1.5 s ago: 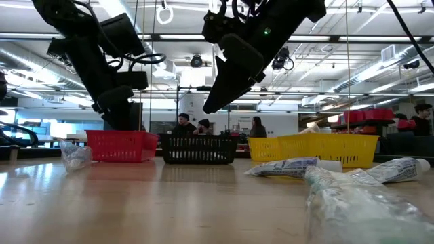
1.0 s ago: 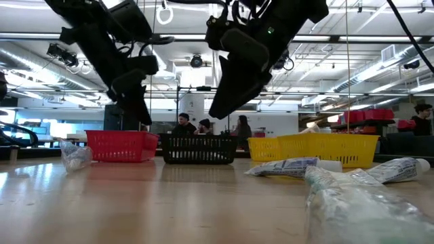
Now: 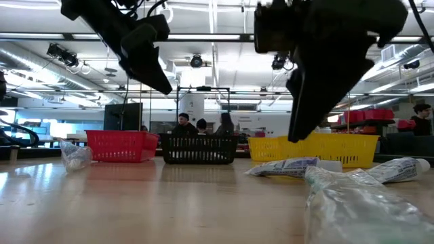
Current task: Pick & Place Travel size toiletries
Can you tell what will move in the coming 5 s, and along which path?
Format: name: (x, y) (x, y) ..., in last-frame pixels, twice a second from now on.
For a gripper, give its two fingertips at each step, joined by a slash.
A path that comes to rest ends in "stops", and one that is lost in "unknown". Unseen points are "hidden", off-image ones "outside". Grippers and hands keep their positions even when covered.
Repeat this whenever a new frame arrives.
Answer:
white toothpaste tube: (296, 167) (295, 168) (294, 168) (287, 164) (267, 146) (252, 140) (243, 133) (233, 125) (227, 120) (225, 119) (220, 114)
green toothbrush in clear wrapper: (359, 207) (366, 190) (372, 173) (316, 179) (319, 199) (289, 193) (268, 190) (233, 187) (203, 178) (182, 176) (167, 174)
robot's left gripper: (168, 92)/(170, 90) (169, 91)/(171, 89) (169, 91)/(171, 89) (169, 91)/(171, 89) (172, 88)/(173, 84) (197, 95)/(189, 87) (210, 111)/(194, 119) (206, 111)/(189, 130) (211, 103)/(199, 119) (206, 109)/(203, 113) (208, 106)/(200, 117)
robot's right gripper: (298, 137)/(292, 140) (313, 178)/(307, 173) (314, 184)/(308, 178) (308, 185)/(307, 183) (280, 154)/(279, 155) (266, 148)/(266, 150) (261, 144)/(261, 146) (244, 131)/(246, 136) (237, 129)/(240, 133) (234, 127)/(237, 133) (226, 121)/(229, 127)

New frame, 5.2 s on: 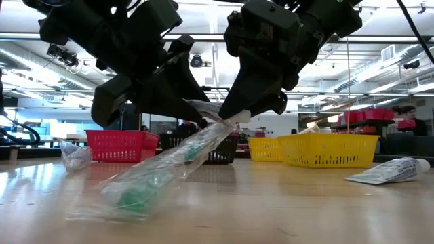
green toothbrush in clear wrapper: (161, 174) (158, 179) (155, 185) (153, 189) stops
robot's left gripper: (209, 105)/(200, 118) (205, 110)/(204, 112) (206, 108)/(205, 110) (206, 116)/(206, 118) (193, 141)/(193, 143) (198, 135)/(200, 139) (186, 116)/(185, 117) (168, 76)/(165, 70) (163, 76)/(160, 69) (164, 77)/(162, 71) (165, 76)/(163, 71)
robot's right gripper: (222, 117)/(226, 123) (222, 116)/(225, 123) (251, 137)/(256, 147) (263, 139)/(268, 151) (263, 139)/(267, 150) (267, 140)/(267, 149) (269, 133)/(250, 133) (239, 133)/(221, 129) (237, 123)/(220, 121) (363, 85)/(307, 93) (317, 82)/(270, 82)

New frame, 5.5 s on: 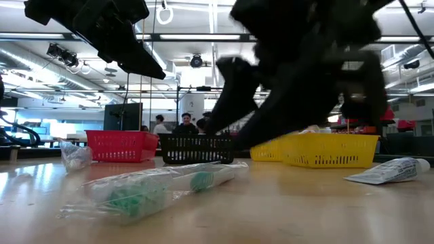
green toothbrush in clear wrapper: (153, 189) (148, 188) (156, 178) (203, 153) (286, 93) (298, 107) (308, 129) hidden hidden hidden hidden
robot's left gripper: (164, 76)/(161, 71) (164, 76)/(161, 71) (164, 76)/(161, 71) (165, 76)/(162, 71) (165, 76)/(163, 71) (166, 76)/(164, 72) (166, 76)/(163, 72) (165, 76)/(163, 72) (165, 76)/(163, 72) (159, 74)/(152, 64) (158, 73)/(151, 62)
robot's right gripper: (236, 146)/(207, 131) (236, 190)/(213, 176) (237, 192)/(229, 188) (232, 134)/(230, 134) (308, 86)/(306, 86) (313, 103)/(314, 103) (303, 133)/(304, 132) (292, 136)/(294, 136) (294, 130)/(299, 129) (269, 90)/(271, 96) (271, 45)/(260, 64)

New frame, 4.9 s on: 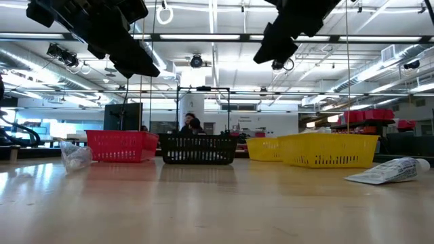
small clear-wrapped toiletry: hidden hidden hidden hidden hidden hidden hidden (395, 173) (316, 136) (237, 99) (200, 78)
robot's left gripper: (158, 73)/(151, 63) (159, 74)/(153, 64) (161, 74)/(156, 65) (162, 75)/(158, 66) (162, 76)/(159, 67) (162, 76)/(159, 67) (162, 76)/(159, 67) (162, 76)/(159, 67) (162, 77)/(162, 66) (166, 78)/(171, 65) (175, 76)/(181, 62)
robot's right gripper: (264, 46)/(256, 62) (308, 48)/(280, 72) outside/(394, 122) outside outside outside outside (413, 181)/(382, 176) (224, 105)/(223, 101) (204, 85)/(206, 82) (196, 74)/(198, 72)

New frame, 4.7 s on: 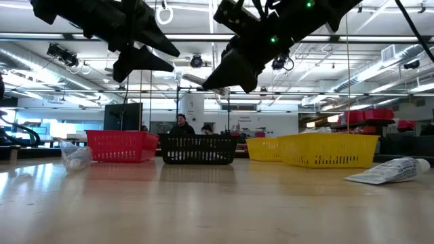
small clear-wrapped toiletry: (205, 84) (197, 75) (190, 67) (187, 68) (173, 85) (132, 106) hidden hidden hidden hidden hidden
robot's left gripper: (173, 68)/(179, 54) (175, 76)/(182, 63) (179, 70)/(185, 56) (183, 60)/(185, 56) (174, 74)/(176, 71) (129, 91)/(130, 90) (125, 126)/(128, 125) (124, 131)/(130, 129) (127, 128)/(134, 127) (153, 110)/(159, 107) (155, 109)/(161, 104)
robot's right gripper: (205, 87)/(206, 84) (195, 73)/(197, 71) (190, 66)/(193, 64) (190, 65)/(193, 63) (190, 72)/(197, 67) (191, 78)/(199, 72) (192, 77)/(199, 73) (193, 78)/(199, 74) (192, 78)/(198, 75) (209, 101)/(206, 100) (375, 131)/(350, 137)

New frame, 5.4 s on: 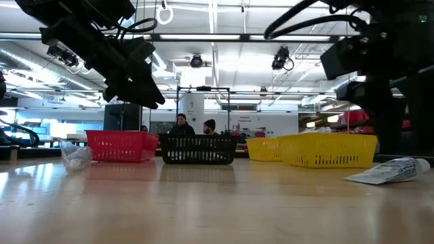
white toothpaste tube: (391, 171) (391, 171) (387, 171) (358, 165) hidden hidden hidden hidden hidden hidden hidden
teal toothbrush in clear wrapper: (76, 157) (76, 157) (76, 157) (76, 157) (76, 157) (76, 157) (76, 157) (76, 157) (76, 157) (89, 151) (106, 144)
robot's left gripper: (157, 107)/(164, 102) (157, 107)/(164, 102) (157, 107)/(164, 102) (157, 107)/(164, 102) (157, 107)/(164, 102) (157, 106)/(164, 102) (157, 107)/(164, 102) (151, 104)/(148, 97) (94, 129)/(73, 128) (88, 156)/(55, 161) (82, 164)/(63, 166)
robot's right gripper: (425, 154)/(391, 153) (425, 167)/(379, 162) (412, 178)/(389, 174) (368, 172)/(359, 171) (218, 109)/(218, 108) (204, 111)/(205, 110) (205, 129)/(208, 127) (188, 106)/(192, 107) stops

